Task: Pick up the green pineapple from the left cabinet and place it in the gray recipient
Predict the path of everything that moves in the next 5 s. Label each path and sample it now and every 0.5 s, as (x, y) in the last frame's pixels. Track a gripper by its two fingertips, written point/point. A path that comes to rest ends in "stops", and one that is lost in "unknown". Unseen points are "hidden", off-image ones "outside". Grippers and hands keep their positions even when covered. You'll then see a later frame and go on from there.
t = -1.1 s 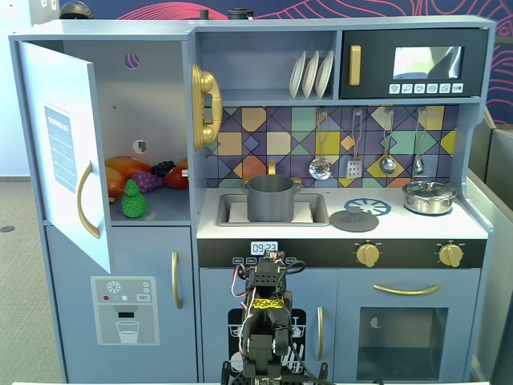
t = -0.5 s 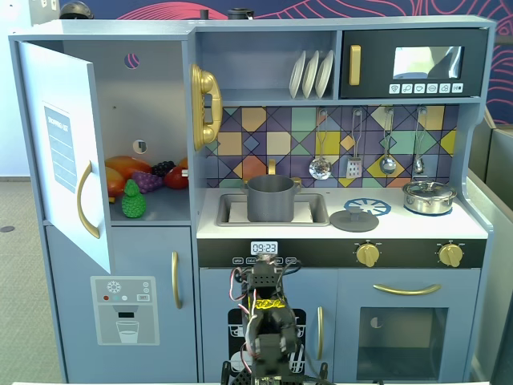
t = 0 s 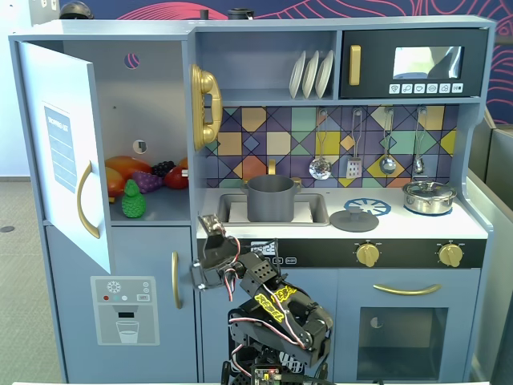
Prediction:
green toy pineapple: (133, 201) (133, 201) (133, 201) (133, 201) (133, 201) (133, 201) (133, 200) (133, 200) (133, 199) (153, 185) (178, 168)
black robot gripper: (196, 289)/(200, 286) (157, 241)/(161, 239) (149, 225)/(153, 222) (137, 219)/(145, 217) (125, 216)/(143, 210) (116, 213)/(149, 199) (115, 211)/(147, 197) (116, 210)/(144, 197) (117, 209)/(140, 197) (138, 194)/(161, 183) (164, 176)/(188, 166)

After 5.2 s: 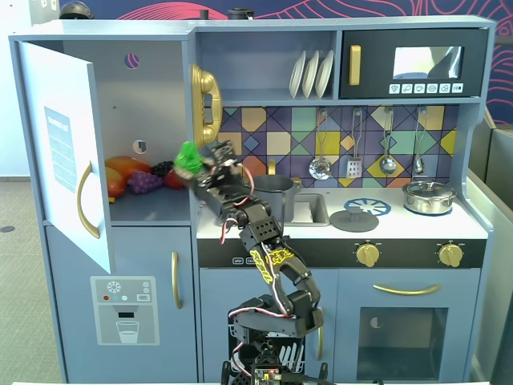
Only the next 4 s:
black robot gripper: (174, 168)/(199, 159) (205, 171)/(228, 163) (236, 173)/(257, 167) (261, 177)/(280, 173) (262, 187)/(278, 184) (263, 228)/(273, 227) (263, 298)/(268, 298) (265, 322)/(270, 322) (265, 322)/(270, 322)

